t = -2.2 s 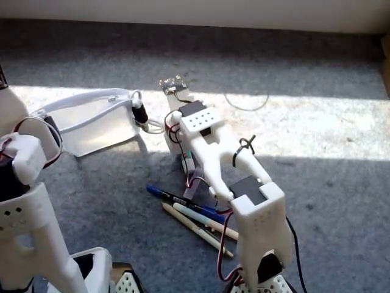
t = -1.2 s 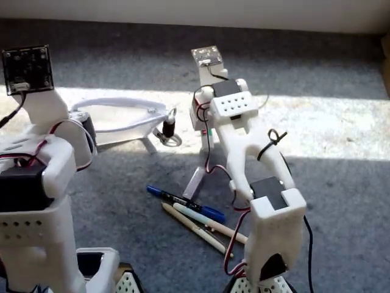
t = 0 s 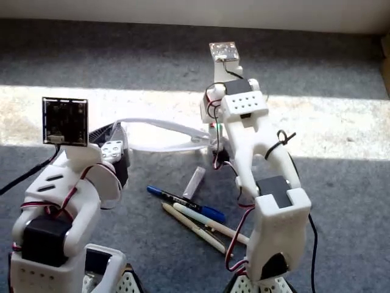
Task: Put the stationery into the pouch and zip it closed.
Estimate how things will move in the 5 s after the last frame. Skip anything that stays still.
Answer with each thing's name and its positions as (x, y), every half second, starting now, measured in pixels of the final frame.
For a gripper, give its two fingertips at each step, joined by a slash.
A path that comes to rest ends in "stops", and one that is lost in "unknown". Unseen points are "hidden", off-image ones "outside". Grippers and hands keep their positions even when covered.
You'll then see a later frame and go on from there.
translucent zipper pouch: (163, 136) (165, 136) (160, 132) (155, 120) stops
green and white glue stick: (215, 131) (215, 130) (215, 130) (218, 120) (228, 91) (238, 66) (234, 57) (193, 59) (153, 70) (149, 82) (146, 94)
left gripper: (115, 124)/(120, 124) (117, 124)/(121, 124) (112, 121)/(116, 121) (105, 109)/(110, 109) stops
right gripper: (209, 137)/(222, 136) (209, 137)/(222, 135) (209, 136)/(222, 135) (211, 126)/(225, 126) (220, 97)/(236, 97) (228, 72)/(246, 72) (224, 65)/(243, 63) (183, 70)/(202, 63) (145, 82)/(163, 73) (142, 92)/(158, 81) (138, 103)/(152, 89)

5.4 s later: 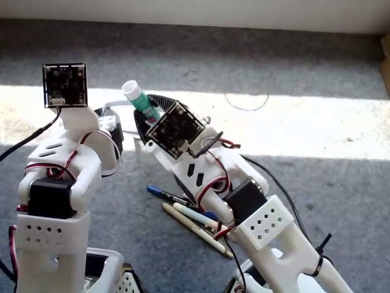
translucent zipper pouch: (153, 120) (156, 121) (157, 121) (156, 120) (153, 120) (148, 118) (144, 117) (132, 114) (122, 110) stops
green and white glue stick: (143, 104) (147, 111) (151, 113) (160, 119) hidden hidden hidden hidden hidden hidden hidden
left gripper: (104, 108)/(108, 108) (108, 109)/(113, 109) (109, 109)/(114, 109) (107, 109)/(112, 109) (104, 108)/(109, 108) (99, 108)/(104, 108) (95, 108)/(99, 108) (80, 110)/(85, 109) (69, 111)/(74, 110) stops
right gripper: (136, 111)/(148, 96) (141, 118)/(153, 103) (145, 121)/(159, 104) (149, 120)/(163, 103) (159, 114)/(172, 98) (172, 113)/(188, 97) (195, 125)/(213, 115) (208, 145)/(228, 140) (206, 163)/(228, 160) (198, 171)/(221, 170) (189, 179)/(212, 179)

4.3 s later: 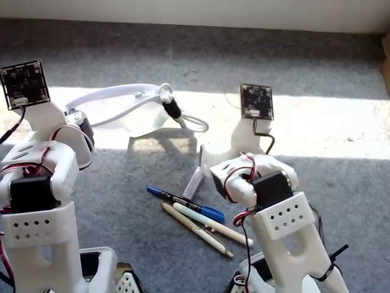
lilac rectangular eraser: (194, 183) (194, 183) (194, 183) (194, 183) (194, 183) (194, 183) (200, 184) (218, 183) (219, 183) (220, 184) (223, 183)
right gripper: (203, 167)/(225, 165) (190, 178)/(213, 177) (188, 182)/(211, 182) (186, 184)/(208, 185) (184, 184)/(206, 185) (187, 183)/(209, 185) (194, 183)/(215, 184) (211, 180)/(232, 181) (212, 175)/(233, 175) (211, 181)/(231, 181) (216, 176)/(230, 176)

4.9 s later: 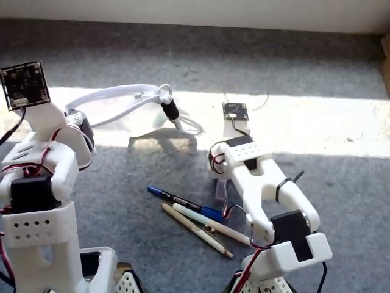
translucent zipper pouch: (121, 110) (123, 111) (127, 112) (135, 115) (143, 119) (148, 121) stops
lilac rectangular eraser: (222, 185) (226, 175) (228, 168) (229, 168) hidden (233, 121) (212, 119) (176, 107) (158, 102) (151, 107) (145, 112)
left gripper: (68, 111)/(73, 110) (68, 111)/(73, 110) (71, 111)/(76, 109) (81, 109)/(86, 108) (93, 108)/(98, 108) (99, 109)/(104, 109) stops
right gripper: (216, 178)/(229, 178) (220, 168)/(233, 168) (222, 161)/(236, 162) (227, 152)/(240, 153) (230, 134)/(245, 135) (226, 119)/(241, 120) (202, 110)/(219, 107) (165, 99)/(181, 89) (145, 96)/(160, 84) (138, 100)/(152, 89) (131, 105)/(143, 94)

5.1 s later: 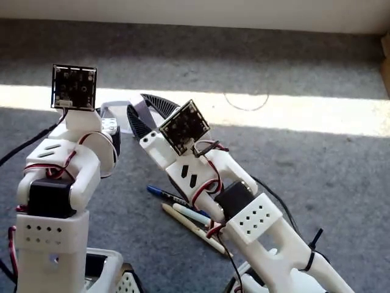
translucent zipper pouch: (150, 121) (152, 123) (154, 125) (150, 123) (146, 121) (140, 119) (133, 116) (124, 113) (115, 109) stops
lilac rectangular eraser: (143, 114) (147, 118) (150, 123) hidden hidden hidden hidden hidden hidden hidden hidden
left gripper: (102, 109)/(107, 109) (105, 109)/(110, 110) (108, 110)/(113, 110) (102, 109)/(107, 110) (97, 109)/(102, 109) (89, 110)/(94, 109) (80, 111)/(85, 111) (69, 114)/(74, 112) (58, 117)/(63, 115) stops
right gripper: (130, 106)/(141, 95) (133, 113)/(145, 102) (136, 120)/(148, 109) (144, 123)/(157, 109) (151, 125)/(165, 109) (161, 139)/(176, 123) (172, 162)/(187, 148) (181, 182)/(195, 170) (165, 196)/(177, 184) (166, 201)/(177, 187) (168, 202)/(179, 189)

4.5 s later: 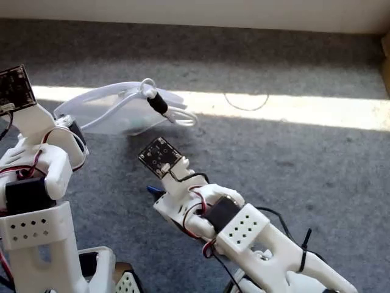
translucent zipper pouch: (115, 109) (115, 109) (115, 109) (115, 109) (115, 109) (115, 109) (115, 109) (115, 109) (115, 109) (116, 109) (126, 113)
blue and black marker: (186, 204) (186, 203) (186, 203) (187, 202) (188, 201) (187, 203) (186, 206) (186, 204) (188, 198) (191, 192) (191, 179)
left gripper: (58, 117)/(63, 115) (58, 117)/(63, 115) (58, 117)/(63, 115) (58, 117)/(63, 115) (58, 117)/(63, 115) (58, 117)/(63, 115) (58, 117)/(63, 115) (58, 117)/(63, 115) (59, 117)/(63, 115) (59, 117)/(64, 115) (71, 114)/(76, 112)
right gripper: (166, 201)/(177, 187) (168, 202)/(179, 189) (170, 203)/(181, 190) (173, 202)/(183, 189) (174, 201)/(183, 189) (173, 203)/(181, 192) (172, 205)/(179, 196) (172, 203)/(179, 195) (176, 196)/(182, 189) (179, 189)/(185, 182) (179, 175)/(186, 168)

